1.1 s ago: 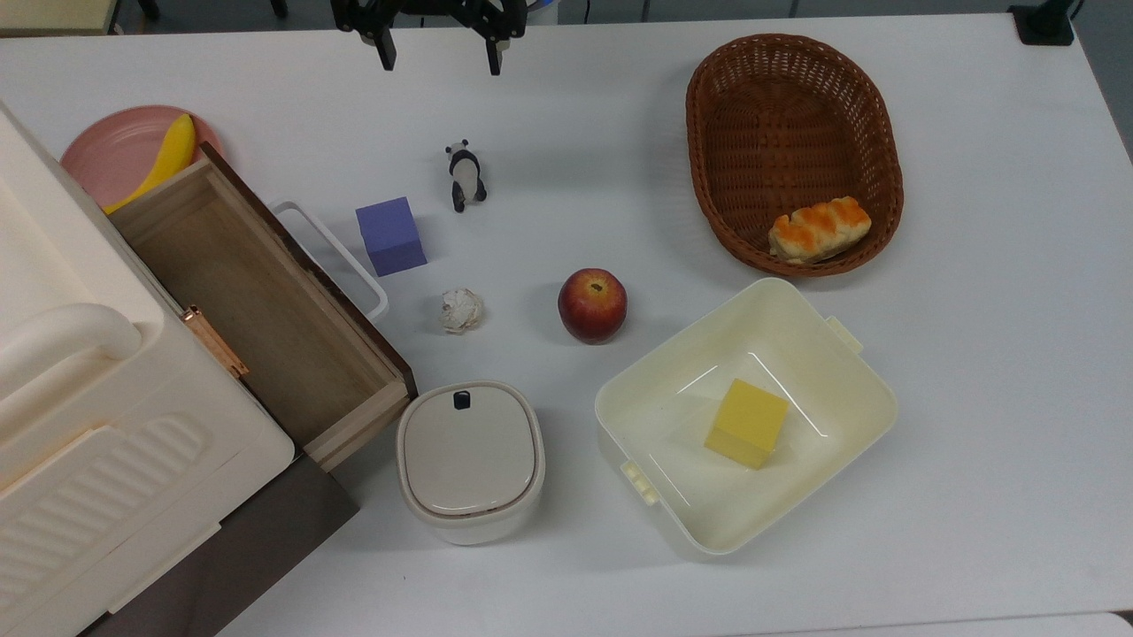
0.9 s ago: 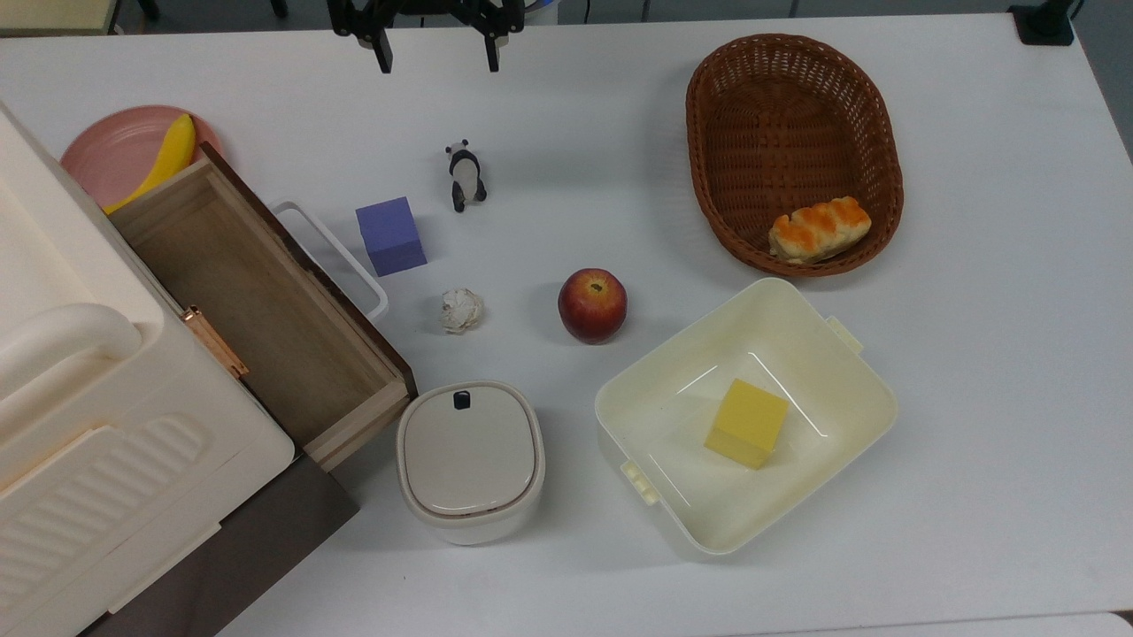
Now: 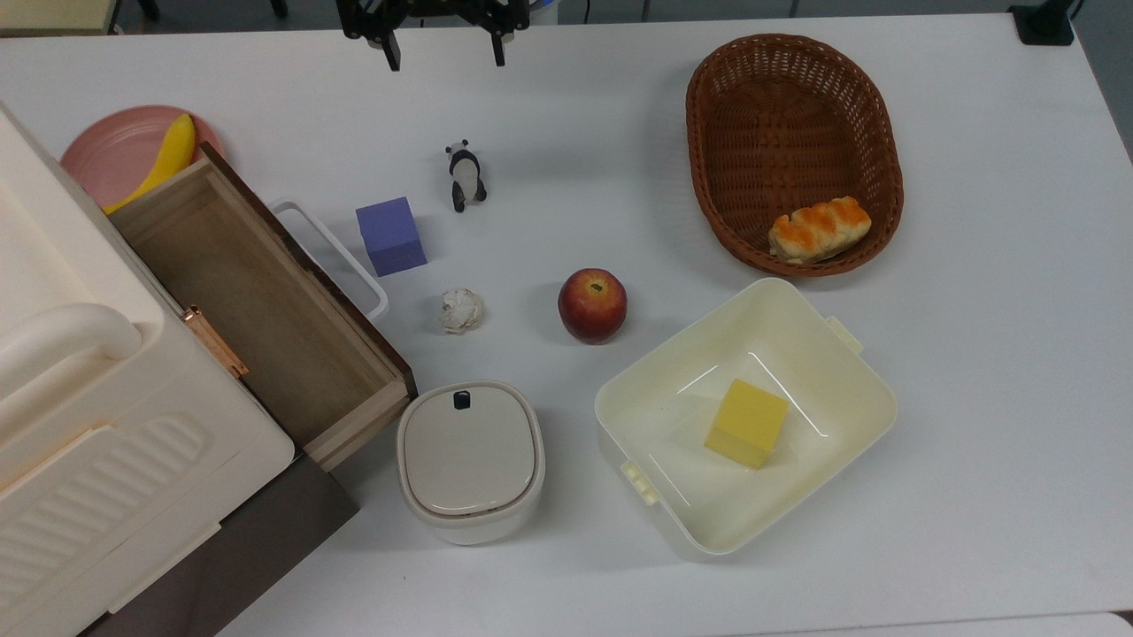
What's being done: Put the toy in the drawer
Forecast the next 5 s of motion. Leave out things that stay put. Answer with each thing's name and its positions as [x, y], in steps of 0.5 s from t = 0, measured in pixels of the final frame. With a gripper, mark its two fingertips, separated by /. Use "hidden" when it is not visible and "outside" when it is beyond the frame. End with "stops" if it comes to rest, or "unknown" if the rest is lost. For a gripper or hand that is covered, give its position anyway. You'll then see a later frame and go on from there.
gripper: [399, 62]/[495, 58] [428, 80]/[522, 74] [431, 86]/[519, 85] [399, 90]/[482, 94] [404, 117]/[481, 122] [414, 138]/[488, 141] [441, 166]/[512, 165] [436, 172]/[507, 170] [439, 175]/[500, 174] [454, 178]/[483, 178] [450, 196]/[481, 196]

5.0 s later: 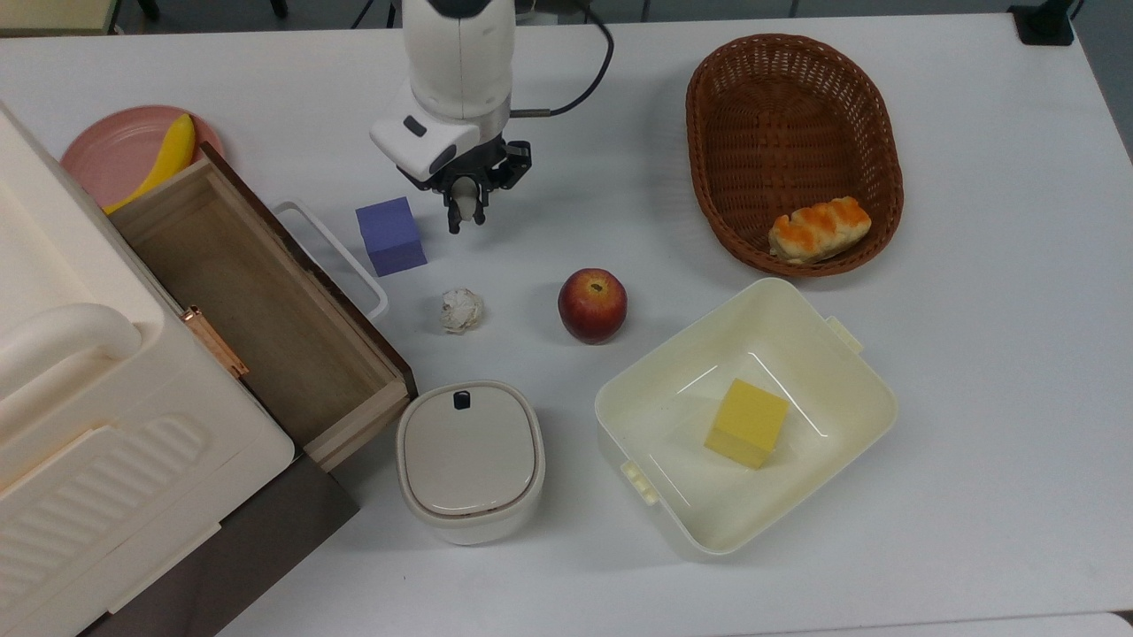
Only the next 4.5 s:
black and white toy panda: [466, 195] [469, 196] [393, 180] [259, 182] [202, 227] [207, 256] [219, 299] stops
gripper: [451, 197]/[482, 197] [453, 202]/[491, 202] [383, 188]/[425, 191] [232, 176]/[271, 184] [193, 234]/[229, 244] [189, 239]/[234, 251] [186, 238]/[262, 256] [275, 202]/[373, 219] [429, 156]/[533, 163] [400, 70]/[500, 82]

